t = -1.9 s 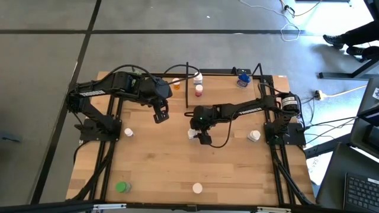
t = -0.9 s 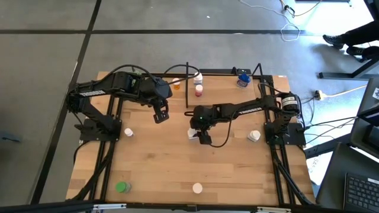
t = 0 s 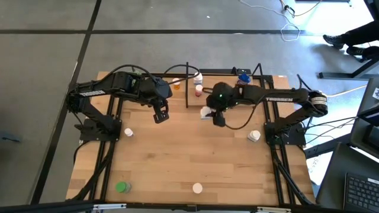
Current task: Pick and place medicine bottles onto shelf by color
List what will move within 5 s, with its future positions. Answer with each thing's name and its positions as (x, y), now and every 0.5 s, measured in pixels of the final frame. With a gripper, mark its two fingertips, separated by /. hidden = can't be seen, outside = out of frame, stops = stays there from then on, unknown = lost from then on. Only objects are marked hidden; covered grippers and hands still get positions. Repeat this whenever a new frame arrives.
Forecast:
white square medicine bottle: (207, 114) (214, 96) (224, 92) (230, 92) (237, 91) (239, 92) stops
robot's right gripper: (206, 116)/(206, 110) (213, 98)/(214, 92) (224, 94)/(226, 89) (229, 94)/(231, 89) (237, 93)/(239, 88) (240, 93)/(243, 88) (241, 93)/(244, 88) (241, 91)/(244, 86) (240, 93)/(243, 88) stops

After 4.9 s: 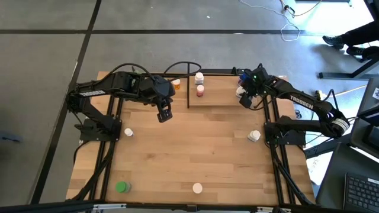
robot's right gripper: (240, 95)/(243, 89) (239, 95)/(243, 88) (239, 90)/(244, 83) (235, 93)/(238, 87) (234, 97)/(234, 96) (233, 101)/(233, 101) (237, 99)/(237, 99) (238, 97)/(238, 97) (240, 95)/(240, 95) (234, 97)/(234, 97) (223, 101)/(223, 101)

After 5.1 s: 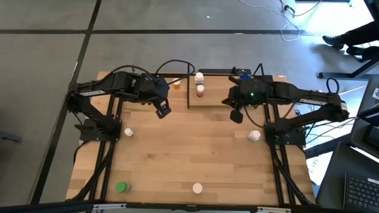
robot's left gripper: (165, 96)/(165, 96) (155, 107)/(155, 107) (155, 114)/(155, 114) (155, 114)/(155, 114) (151, 118)/(151, 118) (137, 131)/(137, 131) (131, 132)/(131, 132) (127, 135)/(127, 135) (127, 132)/(127, 132) (133, 134)/(133, 134) (149, 149)/(149, 149)
robot's right gripper: (222, 102)/(222, 102) (221, 117)/(221, 117) (222, 122)/(222, 120) (222, 125)/(221, 117) (218, 126)/(216, 116) (212, 133)/(208, 123) (210, 143)/(205, 133) (209, 143)/(205, 134) (208, 150)/(203, 140) (200, 157)/(196, 148) (200, 157)/(196, 148)

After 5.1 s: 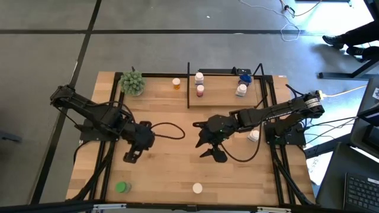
robot's right gripper: (200, 157)/(196, 148) (201, 157)/(196, 147) (201, 158)/(196, 148) (206, 167)/(200, 158) (205, 168)/(199, 159) (197, 174)/(191, 164) (199, 175)/(193, 166) (201, 180)/(193, 165) (202, 185)/(194, 170) (203, 191)/(195, 177) (204, 191)/(195, 178)

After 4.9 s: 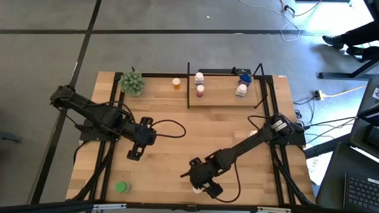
amber pill bottle with white cap: (197, 188) (197, 188) hidden hidden hidden hidden hidden (197, 155) (204, 127) hidden hidden
robot's left gripper: (152, 145)/(152, 145) (152, 145)/(152, 145) (152, 145)/(152, 145) (152, 145)/(152, 145) (152, 145)/(152, 145) (152, 145)/(152, 145) (152, 145)/(152, 145) (153, 144)/(153, 144) (160, 136)/(160, 136) (172, 121)/(172, 121) (174, 98)/(174, 98)
robot's right gripper: (203, 191)/(195, 178) (203, 195)/(195, 182) (201, 195)/(193, 181) (198, 192)/(192, 182) (196, 190)/(192, 182) (194, 187)/(191, 179) (190, 182)/(189, 173) (191, 160)/(193, 152) (202, 127)/(208, 122) (210, 95)/(217, 92) (217, 80)/(223, 77)

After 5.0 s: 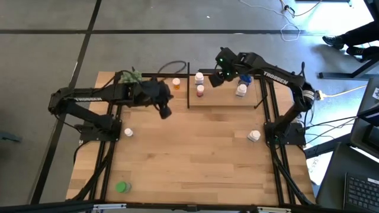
robot's left gripper: (174, 96)/(174, 96) (171, 84)/(171, 84) (168, 79)/(168, 79) (168, 78)/(168, 78) (168, 78)/(168, 78) (168, 78)/(168, 78) (168, 78)/(168, 78) (168, 78)/(168, 78) (168, 78)/(168, 78) (166, 80)/(166, 80) (156, 88)/(156, 88)
robot's right gripper: (216, 80)/(223, 77) (213, 79)/(220, 77) (213, 80)/(219, 78) (212, 80)/(218, 77) (212, 80)/(218, 77) (212, 81)/(219, 77) (211, 81)/(218, 78) (211, 82)/(218, 78) (211, 77)/(218, 74) (209, 85)/(213, 78) (208, 95)/(210, 87)

